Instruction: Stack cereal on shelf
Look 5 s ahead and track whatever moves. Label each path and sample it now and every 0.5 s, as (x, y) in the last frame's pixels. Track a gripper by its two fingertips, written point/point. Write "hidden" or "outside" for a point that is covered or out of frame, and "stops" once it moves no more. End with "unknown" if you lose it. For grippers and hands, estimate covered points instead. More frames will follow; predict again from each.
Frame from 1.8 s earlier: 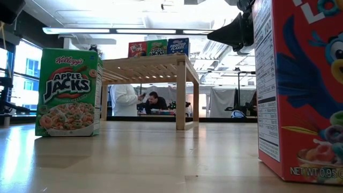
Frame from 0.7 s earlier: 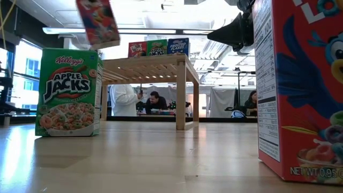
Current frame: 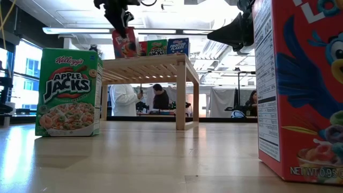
red Froot Loops box: (125, 45) (128, 46) (128, 47) (128, 47) (131, 49) stops
robot's left gripper: (125, 38)/(123, 37) (128, 38)/(124, 37) (128, 38)/(125, 37) (128, 39)/(125, 38) (124, 29)/(120, 29) (117, 36)/(117, 35) (121, 57)/(122, 57) (122, 59)/(123, 60) (126, 57)/(126, 56) (133, 60)/(134, 60) (126, 39)/(126, 39)

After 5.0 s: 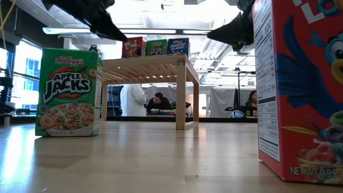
green Apple Jacks box: (69, 92) (69, 92) (69, 92) (69, 92) (69, 92) (70, 93) (84, 81) (118, 52) (147, 32) (150, 41) (150, 44)
robot's left gripper: (126, 39)/(126, 39) (113, 26)/(112, 23) (87, 26)/(80, 12) (78, 29)/(66, 9) (82, 56)/(68, 46) (83, 72)/(71, 68) (75, 71)/(63, 68) (115, 20)/(111, 13) (144, 27)/(141, 26) (145, 36)/(143, 37) (147, 35)/(144, 37)
robot's right gripper: (205, 43)/(205, 43) (199, 35)/(199, 35) (199, 40)/(199, 40) (200, 43)/(200, 43) stops

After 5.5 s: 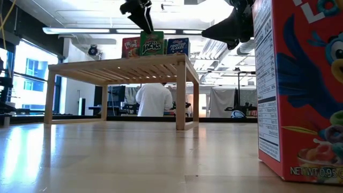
robot's left gripper: (151, 30)/(148, 32) (142, 27)/(142, 27) (147, 47)/(147, 47) (149, 47)/(149, 47) (156, 49)/(156, 49) (159, 43)/(159, 43) (146, 26)/(146, 25) (129, 15)/(128, 14) (124, 19)/(123, 19) (123, 30)/(122, 30) (121, 34)/(121, 33)
robot's right gripper: (200, 43)/(200, 43) (201, 44)/(201, 44) (201, 44)/(201, 44) (201, 45)/(201, 45) (201, 45)/(201, 45) (200, 47)/(200, 48) (203, 55)/(206, 61) (241, 47)/(248, 55) (303, 70)/(318, 69) (308, 94)/(324, 90) (281, 87)/(292, 88)

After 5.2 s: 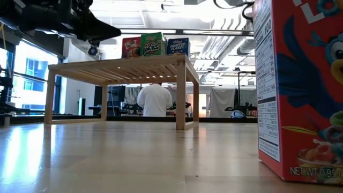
blue Frosted Flakes box: hidden hidden hidden hidden (266, 69) (226, 57) (187, 46) (179, 43) (179, 43) (176, 44) (175, 44)
robot's right gripper: (270, 73)/(278, 77) (287, 76)/(300, 76) (293, 89)/(307, 88) (292, 98)/(304, 97) (257, 63)/(264, 68) (193, 34)/(197, 37) (178, 45)/(181, 47) (174, 38)/(180, 39) (193, 40)/(196, 41) (187, 59)/(187, 59) (196, 53)/(196, 53)

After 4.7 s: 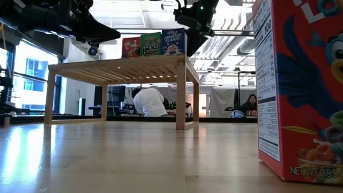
robot's left gripper: (120, 35)/(120, 34) (120, 36)/(119, 35) (120, 36)/(119, 36) (120, 37)/(119, 36) (120, 37)/(119, 37) (119, 42)/(119, 41) stops
robot's right gripper: (187, 62)/(188, 62) (185, 46)/(186, 47) (174, 50)/(174, 50) (169, 51)/(169, 51) (161, 43)/(161, 44) (186, 33)/(186, 36) outside outside outside outside outside

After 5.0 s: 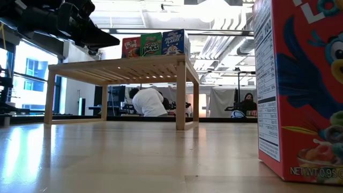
red Froot Loops box: (316, 80) (316, 80) (271, 81) (226, 82) (199, 82) stops
green Apple Jacks box: hidden hidden hidden hidden (262, 124) (266, 124) (270, 124) (281, 124) (298, 124) (294, 124) (290, 124)
robot's left gripper: (119, 42)/(119, 42) (119, 42)/(119, 41) (118, 39)/(118, 39) (118, 44)/(117, 43) (121, 40)/(119, 40) (130, 57)/(129, 56) (132, 58)/(131, 57) (132, 58)/(131, 58) (133, 57)/(132, 56) (132, 58)/(131, 57) (134, 54)/(133, 53)
robot's right gripper: outside outside outside (331, 135)/(330, 134) (304, 100)/(304, 100) (249, 98)/(249, 98) (221, 115)/(221, 115) (301, 112)/(301, 112) (303, 84)/(323, 95) (284, 120)/(326, 125) (272, 101)/(302, 107)

